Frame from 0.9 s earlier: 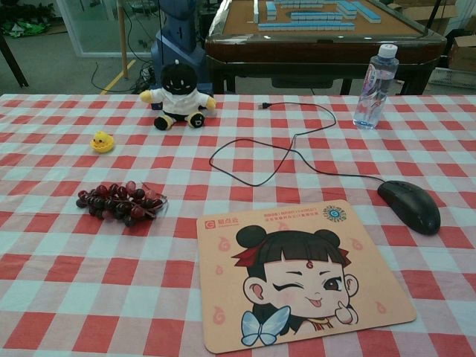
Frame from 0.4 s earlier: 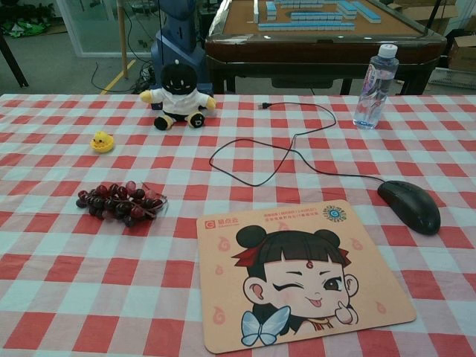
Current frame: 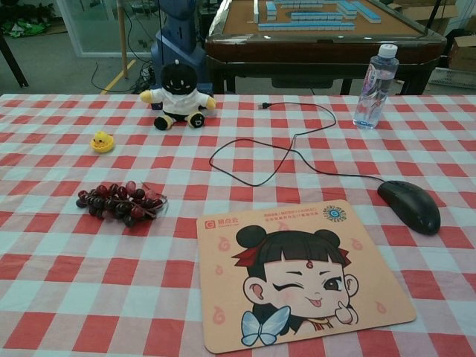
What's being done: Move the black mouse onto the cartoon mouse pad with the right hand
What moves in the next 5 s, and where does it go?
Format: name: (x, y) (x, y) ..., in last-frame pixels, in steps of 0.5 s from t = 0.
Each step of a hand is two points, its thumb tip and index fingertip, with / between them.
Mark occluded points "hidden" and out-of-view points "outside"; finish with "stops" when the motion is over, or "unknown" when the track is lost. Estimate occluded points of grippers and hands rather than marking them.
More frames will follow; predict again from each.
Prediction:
black wired mouse: (411, 207) (411, 207) (411, 207) (403, 208) (390, 211) (387, 212) (386, 212) (386, 212) (386, 212) (391, 214) (390, 207)
right robot hand: outside outside (475, 217)/(454, 200) (466, 217)/(431, 210) (453, 224)/(413, 211) (463, 221)/(408, 176) (441, 209)/(384, 160) (420, 210)/(366, 169) (414, 220)/(360, 182) (413, 224)/(371, 193) (412, 218)/(372, 187)

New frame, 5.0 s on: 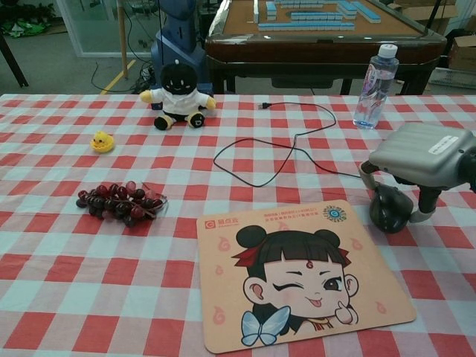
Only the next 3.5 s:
black wired mouse: (390, 207) (369, 206) (332, 233) (305, 252) (285, 258) stops
right robot hand: (412, 218)/(372, 187) (394, 214)/(345, 184) (357, 236)/(305, 215) (329, 252)/(274, 237) (319, 255)/(246, 242) outside outside outside

